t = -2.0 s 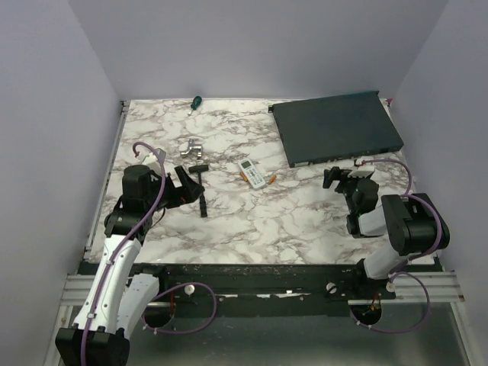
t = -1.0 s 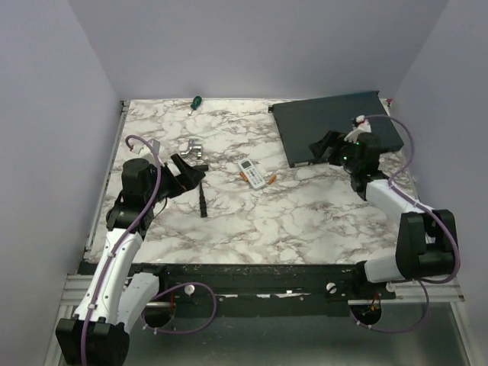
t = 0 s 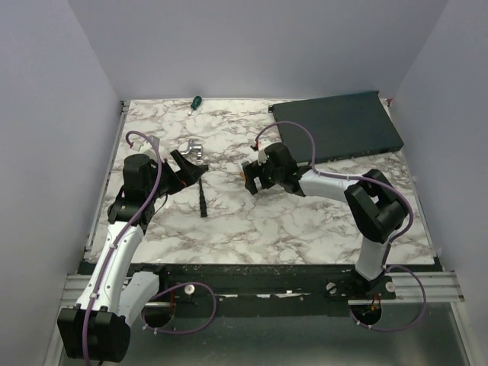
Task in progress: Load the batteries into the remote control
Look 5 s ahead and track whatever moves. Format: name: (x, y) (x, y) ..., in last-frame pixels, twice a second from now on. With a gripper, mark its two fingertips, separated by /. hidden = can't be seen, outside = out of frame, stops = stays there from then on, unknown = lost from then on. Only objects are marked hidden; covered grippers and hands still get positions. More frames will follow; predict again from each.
white remote control: (252, 173) (252, 174) (252, 174) (249, 174) (251, 166) (259, 207) (261, 212) (263, 213) (261, 212) (260, 208) (256, 201)
robot's right gripper: (246, 186)/(264, 175) (248, 185)/(262, 176) (249, 184)/(261, 177) (247, 183)/(258, 177) (249, 175)/(260, 168) (260, 218)/(270, 211) (258, 224)/(274, 215) (261, 220)/(275, 214) (261, 219)/(274, 215) (262, 216)/(270, 213) (262, 215)/(268, 212)

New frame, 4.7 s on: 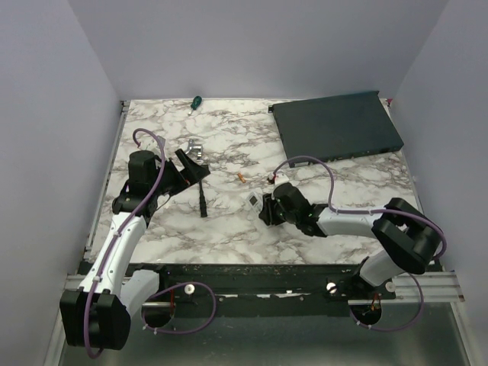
white remote control: (259, 207) (254, 197) (249, 191) (246, 187) (243, 184) (238, 193) (238, 194) (238, 192) stops
robot's left gripper: (192, 179)/(208, 170) (200, 177)/(212, 166) (219, 177)/(228, 163) (226, 180)/(235, 164) (227, 181)/(236, 164) (228, 182)/(238, 165) (230, 183)/(240, 168) (234, 181)/(240, 173) (235, 179)/(237, 176) stops
robot's right gripper: (261, 215)/(268, 212) (262, 209)/(267, 205) (253, 200)/(259, 195) (252, 196)/(257, 191) (251, 191)/(256, 187) (244, 200)/(245, 197) (243, 200)/(245, 197) (243, 195)/(244, 192) (243, 194)/(246, 191) (236, 199)/(247, 187) (236, 190)/(262, 172)

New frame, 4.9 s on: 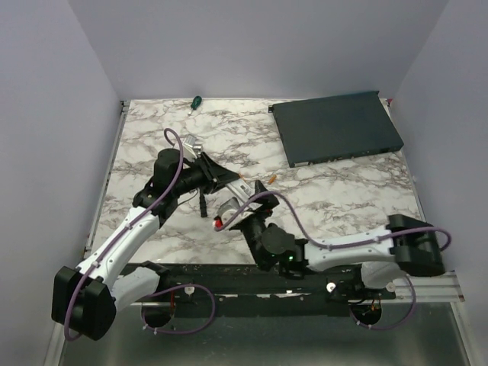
white remote control: (240, 190) (240, 193) (242, 197) (246, 199) (250, 201) (251, 202) (248, 199) (246, 197) stops
robot's left gripper: (236, 177)/(238, 175) (233, 178)/(235, 177) (238, 181)/(240, 180) (246, 181)/(247, 181) (251, 184)/(252, 184) (252, 184)/(253, 183) (245, 181)/(246, 179) stops
robot's right gripper: (233, 196)/(255, 179) (257, 181)/(279, 166) (253, 206)/(268, 187) (257, 202)/(271, 181) (267, 208)/(277, 184) (263, 208)/(272, 184) (249, 199)/(266, 182) (242, 201)/(259, 186) (241, 206)/(254, 193) stops

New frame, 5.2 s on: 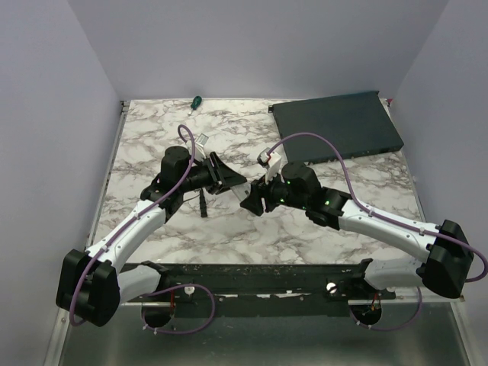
robot's right gripper: (241, 203)/(251, 195) (241, 203)/(251, 194) (242, 203)/(251, 194) (262, 194)/(277, 171) (273, 204)/(284, 180) (264, 207)/(276, 184) (244, 206)/(258, 184) (234, 205)/(249, 187) (232, 203)/(243, 189) stops

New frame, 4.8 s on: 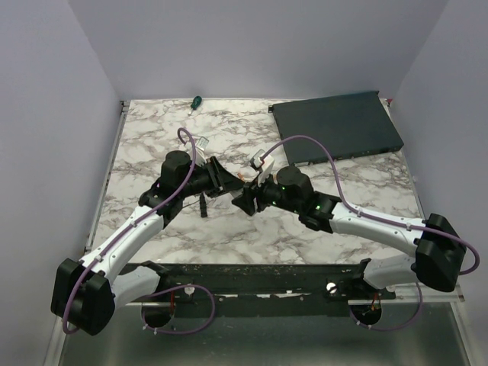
white remote control: (241, 197) (241, 197) (243, 199) (243, 199) (243, 199) (243, 198) (243, 198) (245, 199) (248, 200) (249, 202) (252, 205)
robot's right gripper: (232, 201)/(242, 191) (232, 203)/(241, 192) (235, 203)/(245, 193) (236, 203)/(245, 193) (235, 202)/(245, 192) (235, 202)/(245, 192) (235, 201)/(245, 191) (235, 201)/(245, 191) (251, 195)/(266, 173) (277, 192)/(281, 185) (270, 217)/(271, 205)

